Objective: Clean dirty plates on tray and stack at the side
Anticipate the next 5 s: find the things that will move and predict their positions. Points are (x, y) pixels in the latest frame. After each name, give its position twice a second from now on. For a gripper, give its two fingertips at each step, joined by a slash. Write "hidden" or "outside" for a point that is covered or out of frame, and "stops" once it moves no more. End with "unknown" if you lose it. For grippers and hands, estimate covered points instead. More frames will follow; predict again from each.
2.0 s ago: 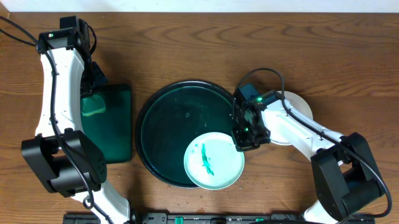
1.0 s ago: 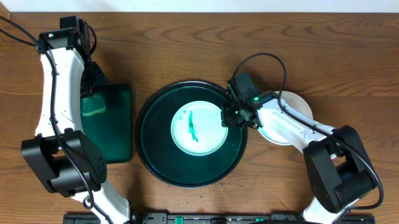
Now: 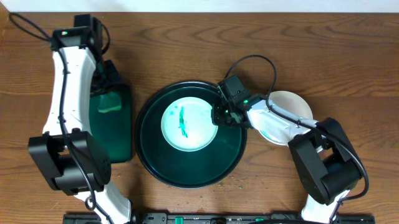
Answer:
white plate with green smear: (190, 124) (186, 122) (186, 122) (186, 122) (186, 122) (185, 121) (185, 120) (195, 124) (195, 103) (197, 81) (206, 88)
green sponge: (110, 101) (145, 108) (171, 119) (182, 127) (180, 123) (171, 112) (163, 101) (116, 98) (107, 99) stops
robot's left gripper: (105, 91)/(106, 91) (145, 98)/(146, 98) (176, 113)/(177, 113) (193, 124)/(194, 124) (167, 122)/(168, 122) (191, 113)/(192, 113) (158, 90)/(159, 89) (112, 87)/(113, 86) (103, 89)/(104, 88) stops
robot's right gripper: (213, 118)/(216, 118) (212, 120)/(212, 120) (212, 120)/(212, 120) (212, 120)/(212, 120) (211, 121)/(211, 121) (211, 121)/(211, 121) (211, 121)/(211, 121) (222, 118)/(222, 118) (218, 95)/(218, 95) (214, 79)/(214, 79) (216, 97)/(216, 97)

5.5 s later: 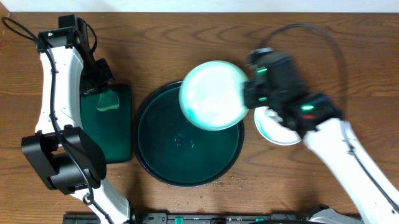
white plate with green smear: (214, 95) (250, 104) (281, 116) stops
green sponge: (107, 100) (104, 101) (100, 103) (109, 120) (112, 120) stops
robot's left gripper: (103, 90)/(104, 89) (100, 91)/(101, 90) (97, 93)/(98, 93) (98, 113)/(108, 111) (89, 100)/(111, 91) (80, 92)/(103, 82) stops
robot's right gripper: (250, 83)/(250, 83) (315, 111)/(315, 111) (303, 113)/(320, 121) (296, 94)/(326, 105) (305, 84)/(338, 96) (325, 95)/(364, 105) (333, 101)/(376, 112) (326, 116)/(364, 125) (309, 124)/(340, 131) stops

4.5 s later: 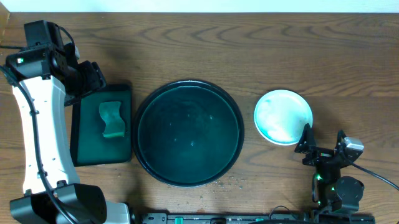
robot's left gripper: (80, 92)/(103, 82) (80, 92)/(103, 82) (80, 93)/(104, 83) (80, 100)/(104, 90) (84, 104)/(112, 96) (83, 119)/(113, 115) (101, 117)/(127, 117) (111, 128)/(136, 128) stops

